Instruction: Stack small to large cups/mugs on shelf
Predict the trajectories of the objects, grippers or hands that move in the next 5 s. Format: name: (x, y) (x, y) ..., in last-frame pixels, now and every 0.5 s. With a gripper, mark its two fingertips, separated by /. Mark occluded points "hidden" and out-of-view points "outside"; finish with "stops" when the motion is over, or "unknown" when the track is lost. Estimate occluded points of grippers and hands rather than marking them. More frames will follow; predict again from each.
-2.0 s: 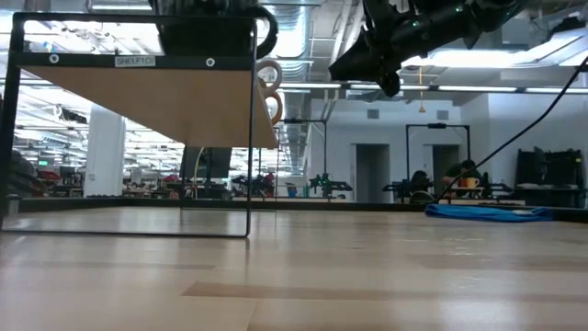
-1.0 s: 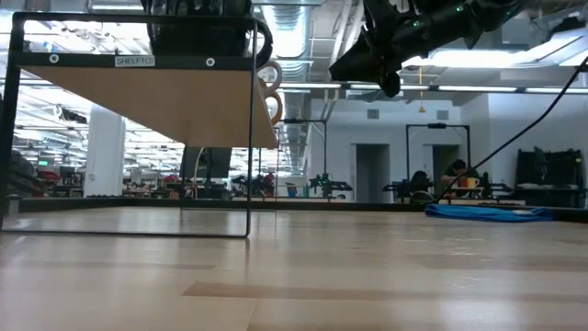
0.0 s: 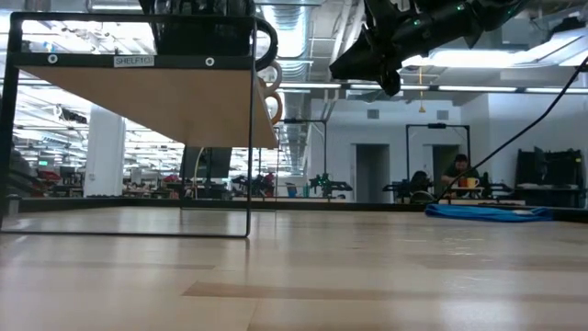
robot's left gripper: (155, 33)/(159, 32) (151, 34)/(163, 33) (147, 29)/(170, 24) (152, 19)/(175, 13) (145, 7)/(169, 1) outside outside outside outside outside outside
robot's right gripper: (330, 69)/(333, 76) (330, 69)/(333, 76) (330, 69)/(333, 76) (330, 69)/(333, 76) (330, 69)/(333, 76) (331, 71)/(333, 77) (330, 67)/(332, 74) (321, 16)/(322, 25) outside/(320, 7) outside (261, 1)/(262, 15)

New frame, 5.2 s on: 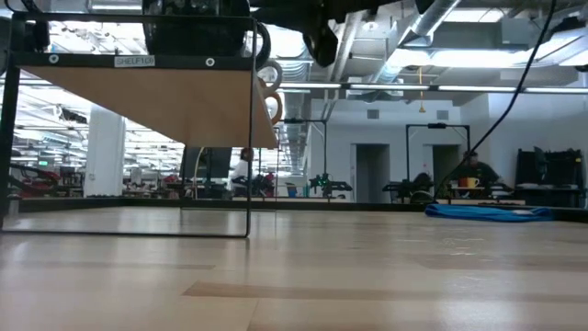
robot's left gripper: outside outside outside (108, 14)/(104, 1) (108, 33)/(103, 20) (105, 30)/(99, 17) (99, 28)/(91, 12) (84, 24)/(74, 4) outside (149, 21)/(144, 7) (148, 52)/(146, 41)
robot's right gripper: (254, 6)/(256, 19) (256, 6)/(258, 19) outside outside (349, 7)/(348, 9) (350, 8)/(349, 9) (349, 7)/(349, 9) (349, 7)/(349, 9) (349, 1)/(349, 3) (350, 0)/(349, 2) (350, 20)/(349, 21)

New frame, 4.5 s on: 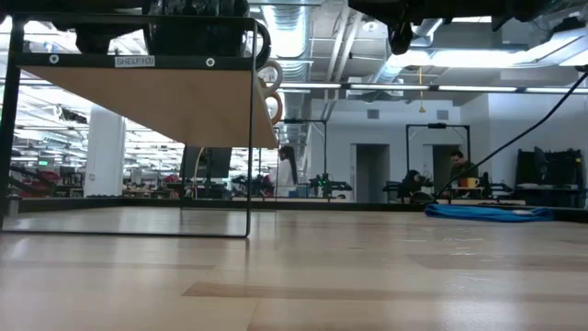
robot's left gripper: (149, 21)/(144, 7) (148, 52)/(146, 41) (155, 67)/(155, 58) (156, 74)/(157, 66) (158, 74)/(158, 66) (161, 82)/(161, 74) (161, 91)/(161, 83) stops
robot's right gripper: (350, 0)/(349, 2) (350, 20)/(349, 21) (372, 56)/(372, 57) (409, 61)/(409, 62) (437, 54)/(437, 55) (455, 58)/(455, 59) (449, 71)/(448, 73) (447, 81)/(447, 83) (447, 99)/(446, 101) stops

